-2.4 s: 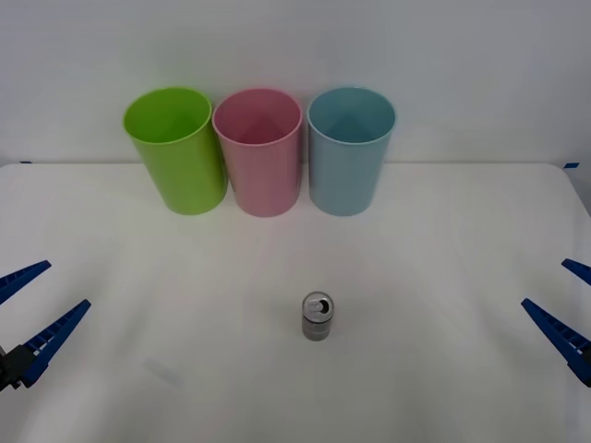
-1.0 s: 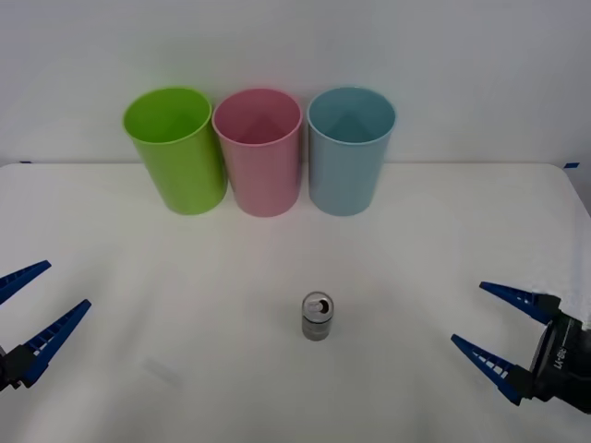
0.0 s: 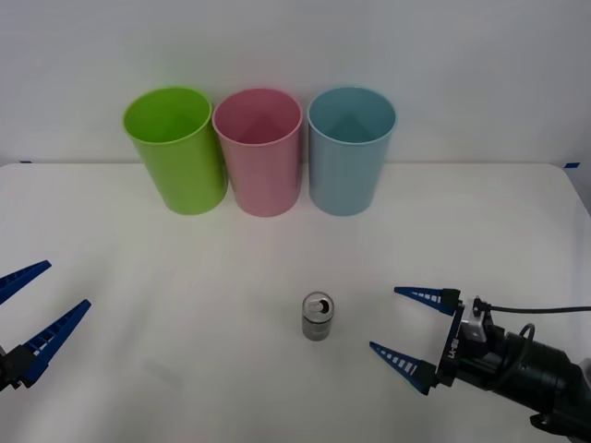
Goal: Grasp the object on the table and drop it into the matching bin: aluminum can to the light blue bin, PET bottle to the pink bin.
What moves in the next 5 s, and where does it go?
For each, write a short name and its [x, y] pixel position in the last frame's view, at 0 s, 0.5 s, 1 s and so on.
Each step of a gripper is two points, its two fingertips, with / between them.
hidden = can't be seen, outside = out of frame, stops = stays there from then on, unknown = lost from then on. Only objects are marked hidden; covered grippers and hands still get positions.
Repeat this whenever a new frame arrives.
aluminum Pepsi can: [318, 316] [318, 316] [318, 316] [318, 316] [318, 316] [316, 317] [333, 301] [351, 284] [373, 256] [408, 189] [422, 118]
robot's right gripper: [376, 341]/[398, 291] [340, 340]/[363, 291] [315, 339]/[341, 291] [298, 340]/[325, 292] [287, 338]/[315, 290] [294, 325]/[309, 300] [302, 312]/[304, 309] [318, 296]/[321, 293] [352, 250]/[355, 247] [385, 181]/[388, 179] [403, 104]/[406, 103]

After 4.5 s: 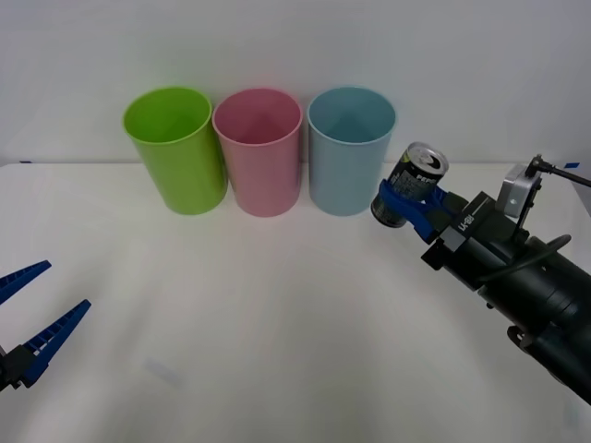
aluminum Pepsi can: [410, 185] [423, 113] [405, 81] [392, 62] hidden hidden hidden hidden hidden hidden hidden
robot's right gripper: [386, 176]/[389, 174] [403, 100]/[406, 99] [395, 61]/[398, 60] [366, 52]/[369, 52] [348, 55]/[358, 55] [327, 59]/[378, 53] [340, 68]/[390, 58] [365, 109]/[412, 90] [393, 179]/[436, 151] [428, 255]/[470, 215] [462, 320]/[501, 270]

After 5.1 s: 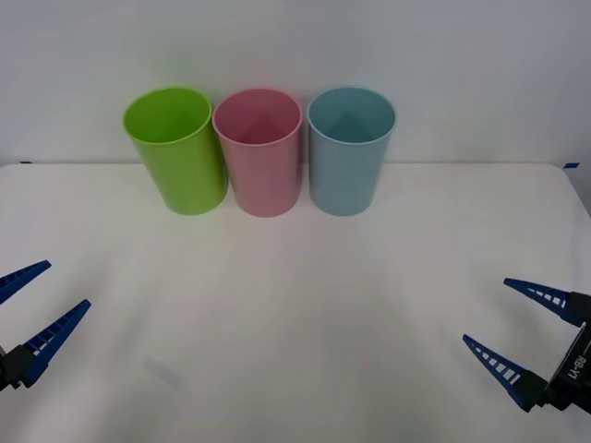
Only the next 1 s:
robot's right gripper: [469, 334]/[507, 283] [482, 360]/[521, 308] [492, 370]/[531, 318]

